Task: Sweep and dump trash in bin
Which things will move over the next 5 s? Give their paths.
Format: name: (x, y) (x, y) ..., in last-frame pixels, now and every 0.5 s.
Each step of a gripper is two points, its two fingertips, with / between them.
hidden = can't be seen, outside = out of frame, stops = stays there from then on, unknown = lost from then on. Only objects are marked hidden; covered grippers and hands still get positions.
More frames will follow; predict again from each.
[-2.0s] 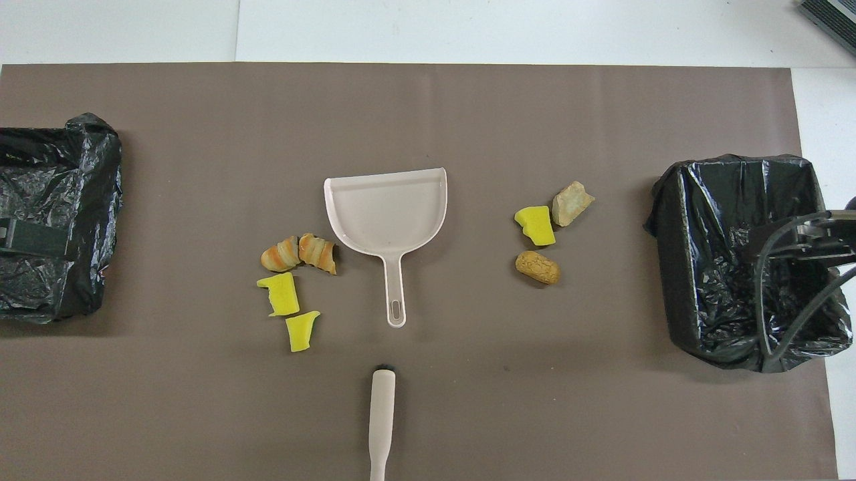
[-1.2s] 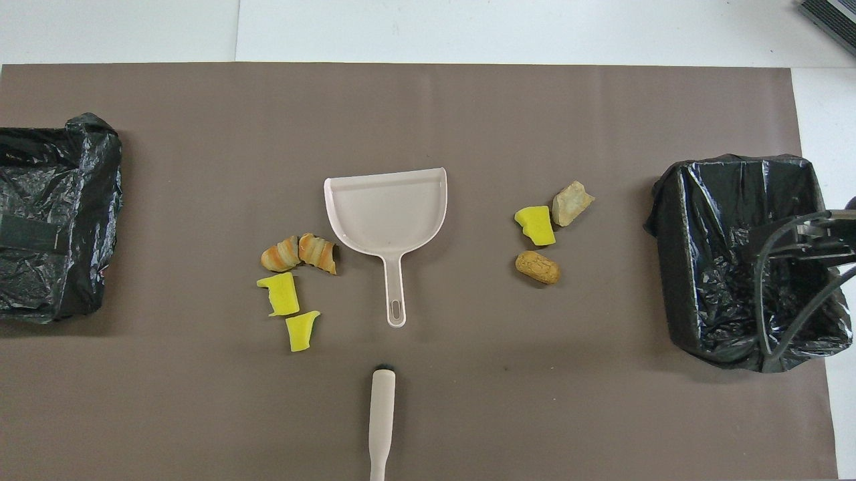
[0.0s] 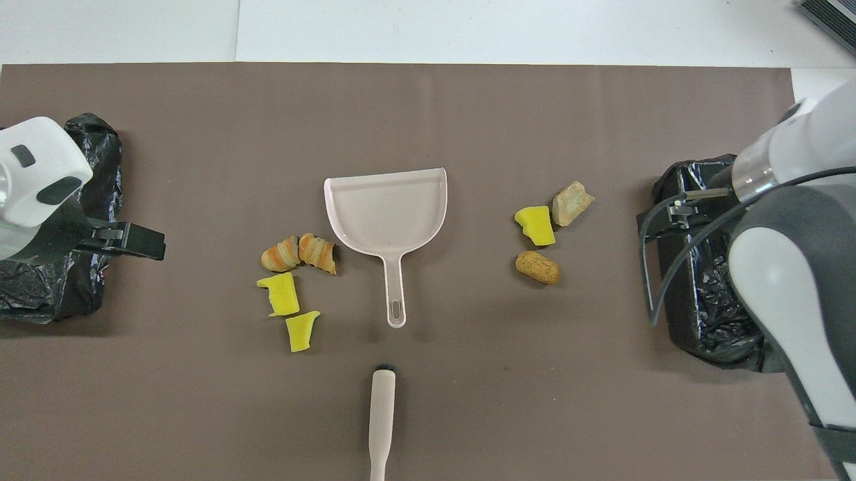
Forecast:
beige hand brush: (381, 444) (381, 444) (381, 444) (381, 444) (381, 444) (381, 444) (381, 444) (381, 444) (379, 444) (376, 444) (347, 426)
robot's left gripper: (162, 250)/(93, 245) (214, 297)/(149, 294) (218, 309)/(154, 306) (226, 311)/(163, 309) (287, 371)/(223, 368) (352, 439)/(294, 433) (390, 471)/(337, 462) outside/(355, 480) outside outside (362, 467)/(347, 469)
robot's right gripper: (714, 233)/(650, 237) (628, 214)/(571, 216) (551, 223)/(495, 218) (480, 240)/(428, 231) (470, 242)/(419, 233) (473, 238)/(422, 231) (474, 238)/(422, 232) (474, 240)/(423, 233) (478, 237)/(427, 231) (478, 239)/(427, 232) (473, 243)/(422, 237)

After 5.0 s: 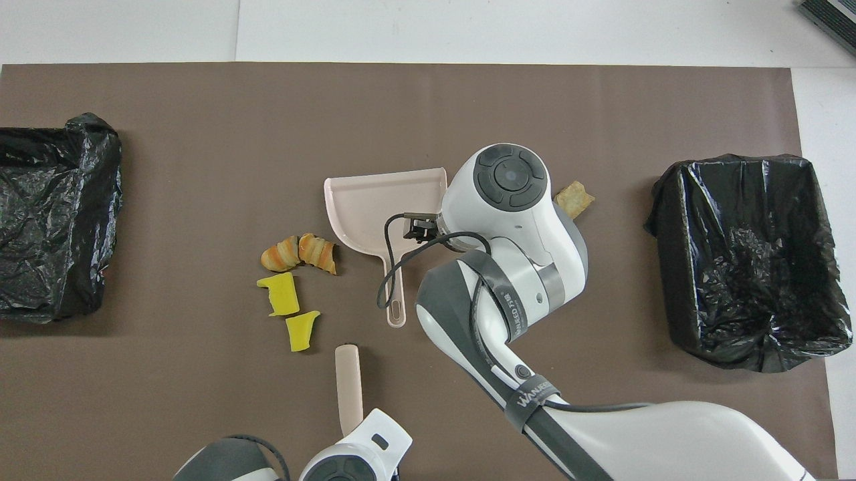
beige dustpan: (387, 224) (387, 224) (387, 224) (387, 224) (387, 224) (388, 222) (414, 224) (428, 237) (428, 266) (422, 289) (417, 293)
beige hand brush: (352, 428) (296, 402) (225, 337) (181, 289) (185, 285) (185, 285) (203, 293) (212, 300) (229, 306) (261, 313) (291, 319)
striped croissant piece: (280, 254) (280, 254) (280, 254) (280, 254) (280, 254) (280, 254) (280, 254) (280, 254) (280, 254) (287, 253) (304, 253)
striped croissant piece: (317, 253) (317, 253) (317, 253) (317, 253) (317, 253) (317, 253) (317, 253) (317, 253) (317, 253) (322, 251) (334, 245)
yellow sponge piece: (280, 293) (280, 293) (280, 293) (280, 293) (280, 293) (280, 293) (280, 293) (280, 293) (281, 293) (295, 296) (322, 304)
yellow sponge piece: (301, 330) (301, 330) (301, 330) (301, 330) (301, 330) (301, 330) (301, 330) (301, 330) (301, 330) (307, 334) (316, 340)
robot's left gripper: (364, 468)/(349, 470) (312, 450)/(295, 454) (222, 369)/(207, 374) (200, 324)/(186, 329) (203, 321)/(189, 326) (204, 322)/(190, 326) (217, 328)/(203, 332) (227, 339)/(213, 342) (239, 344)/(225, 347) (278, 347)/(264, 350) (313, 352)/(299, 355)
robot's right gripper: (474, 243)/(423, 237) (456, 255)/(405, 252) (427, 269)/(375, 273) (419, 291)/(374, 297) (413, 293)/(384, 297) (412, 288)/(396, 292) (482, 262)/(466, 271) (502, 273)/(493, 289) (502, 273)/(501, 290) (501, 274)/(502, 291) (490, 279)/(491, 296)

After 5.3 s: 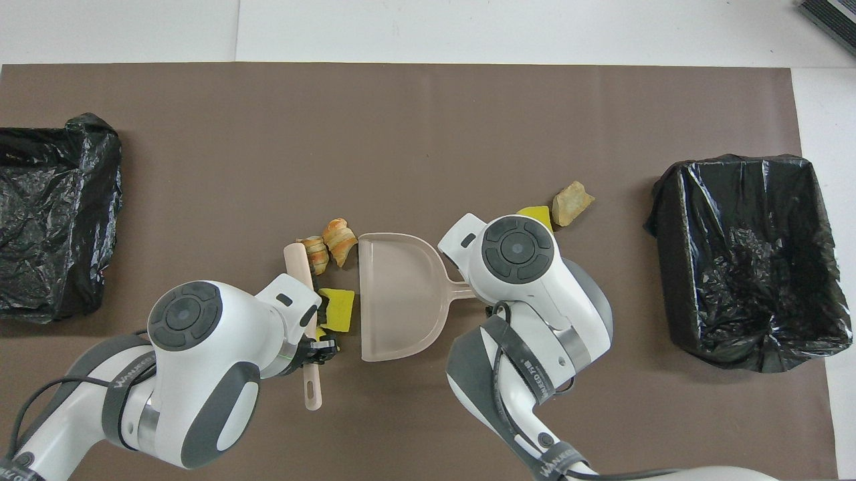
beige hand brush: (306, 322) (282, 325) (279, 357) (305, 350) (296, 320) (271, 290) (290, 259) (301, 272) (317, 295) (309, 300) (304, 311)
striped croissant piece: (313, 254) (313, 255) (313, 255) (313, 255) (313, 255) (313, 255) (315, 256) (319, 266) (333, 289) (344, 304) (347, 305)
striped croissant piece: (340, 240) (340, 240) (340, 240) (340, 240) (340, 240) (340, 240) (340, 240) (344, 247) (356, 261) (366, 272) (368, 274)
yellow sponge piece: (336, 309) (336, 309) (336, 309) (345, 291) (353, 279) (356, 278) (359, 281) (361, 282) (376, 293) (392, 306) (399, 310)
yellow sponge piece: (318, 341) (318, 343) (318, 343) (339, 327) (353, 316) (357, 315) (358, 319) (358, 319) (364, 323) (373, 329) (379, 331)
robot's left gripper: (322, 354)/(308, 357) (292, 359)/(277, 362) (299, 388)/(285, 393) (336, 374)/(323, 380) (323, 360)/(308, 363) (269, 310)/(255, 310) (283, 289)/(270, 285) (295, 308)/(282, 302) (327, 345)/(313, 342) (292, 327)/(277, 328) (302, 352)/(289, 352)

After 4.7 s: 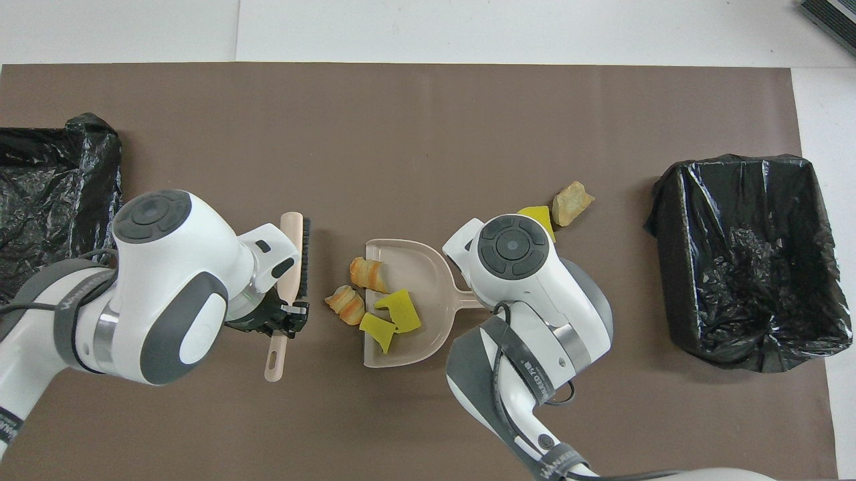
beige dustpan: (419, 302) (419, 302) (424, 298) (428, 285) (445, 261) (481, 234) (573, 208) (685, 216) (766, 238) (799, 252) (821, 255)
beige hand brush: (288, 290) (318, 331) (333, 339) (312, 315) (267, 279) (251, 283) (310, 331) (386, 381) (394, 388) stops
striped croissant piece: (345, 305) (349, 306) (371, 314) (385, 307) (400, 283) (433, 260) (520, 237) (629, 245) (711, 266) (744, 279) (761, 280)
striped croissant piece: (368, 274) (368, 274) (385, 271) (396, 260) (412, 236) (445, 209) (532, 181) (640, 189) (719, 211) (752, 225) (768, 230)
yellow sponge piece: (399, 310) (399, 310) (420, 303) (434, 290) (451, 266) (489, 240) (579, 214) (689, 220) (771, 241) (808, 251) (827, 255)
yellow sponge piece: (379, 331) (379, 331) (402, 324) (417, 310) (433, 288) (470, 264) (560, 240) (670, 248) (753, 269) (788, 280) (806, 282)
robot's left gripper: (283, 326)/(269, 327) (330, 369)/(316, 370) (367, 384)/(353, 385) (334, 359)/(320, 360) (256, 308)/(241, 309) (246, 320)/(232, 321) (326, 373)/(311, 374) (404, 427)/(389, 428) (406, 426)/(391, 426) stops
robot's right gripper: (498, 290)/(498, 307) (498, 290)/(498, 307) (500, 289)/(500, 306) (512, 272)/(513, 289) (517, 252)/(518, 269) (573, 215)/(574, 234) (670, 192)/(672, 211) (777, 194)/(781, 214) outside outside outside

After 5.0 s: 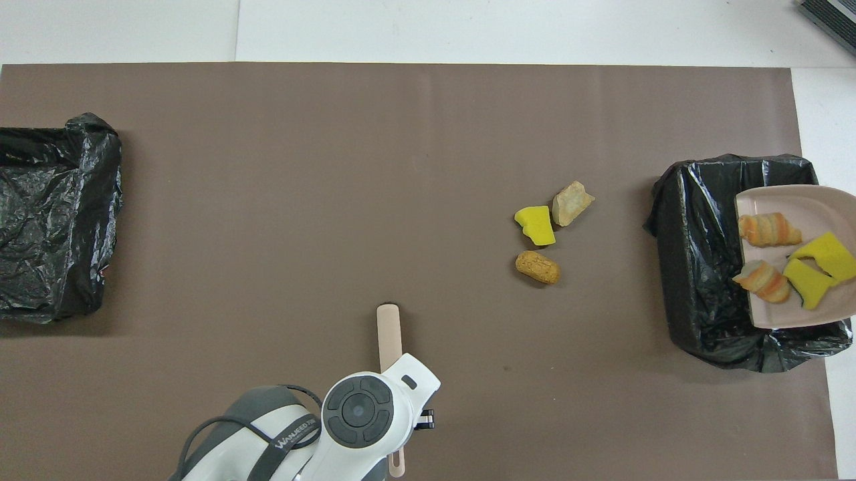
beige dustpan: (823, 255) (839, 270) (854, 284) (839, 273) (740, 217) (614, 175) (500, 167) (428, 176) (411, 181) (381, 191) (381, 191)
striped croissant piece: (762, 281) (712, 289) (714, 293) (714, 293) (714, 293) hidden (714, 293) stops
striped croissant piece: (769, 230) (775, 245) (713, 257) (713, 254) (713, 252) hidden (713, 251) stops
yellow sponge piece: (828, 255) (826, 271) (791, 279) (788, 272) (778, 256) hidden (776, 247) stops
yellow sponge piece: (808, 282) (809, 298) (800, 305) (794, 285) (756, 280) hidden (737, 278) stops
robot's left gripper: (407, 420)/(388, 421) (420, 413)/(370, 417) (371, 340)/(320, 350) (278, 284)/(225, 296) (194, 264)/(139, 271) (141, 262)/(78, 269) (114, 279)/(42, 283) (109, 276)/(36, 281) stops
robot's right gripper: outside outside outside outside outside (707, 228)/(694, 245) (547, 236)/(529, 243) (431, 254)/(414, 255) (391, 253)/(372, 253) (413, 261)/(359, 260) (422, 367)/(366, 365)

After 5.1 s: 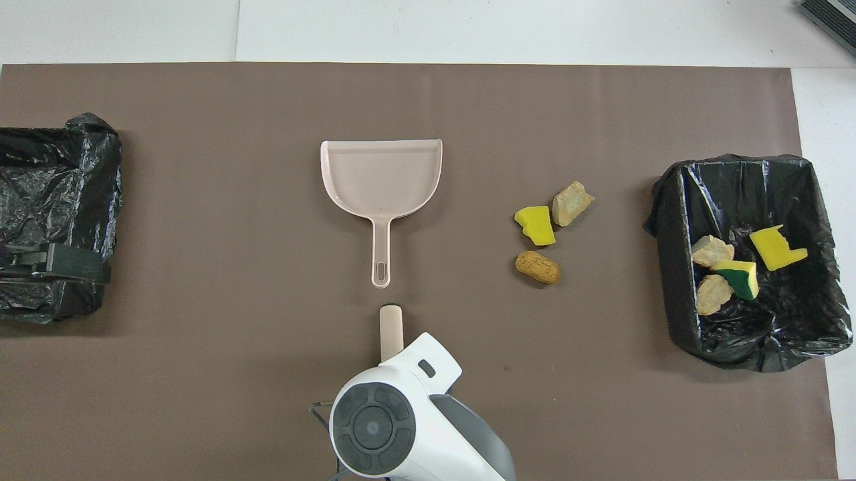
beige dustpan: (381, 191) (381, 191) (381, 191) (381, 191) (381, 191) (381, 191) (381, 191) (381, 191) (377, 192) (353, 199) (344, 221)
beige hand brush: (393, 385) (393, 385) (393, 385) (403, 380) (447, 355) (525, 311) (599, 267) (605, 255) (582, 261) (591, 258) (583, 273)
yellow sponge piece: (536, 224) (536, 224) (536, 224) (536, 224) (536, 224) (536, 224) (536, 224) (533, 227) (516, 238) (495, 249) (491, 251)
pale bread chunk: (571, 203) (571, 203) (571, 203) (571, 203) (571, 203) (571, 203) (571, 203) (564, 207) (538, 221) (521, 232) (518, 234)
robot's left gripper: (107, 273)/(33, 278) (117, 258)/(44, 260) (233, 208)/(171, 214) (324, 209)/(270, 216) (378, 226)/(328, 229) (403, 258)/(356, 257) (399, 249)/(350, 246) (401, 252)/(355, 248) (393, 259)/(375, 258) (336, 261)/(318, 257) (302, 286)/(285, 278)
robot's right gripper: (428, 385)/(372, 384) (426, 432)/(373, 431) (419, 434)/(388, 434) (406, 429)/(391, 429) (452, 409)/(437, 409) (528, 367)/(512, 367) (612, 321)/(596, 322) (627, 294)/(613, 296) (604, 304)/(591, 309) (616, 300)/(603, 306) (611, 315)/(597, 318)

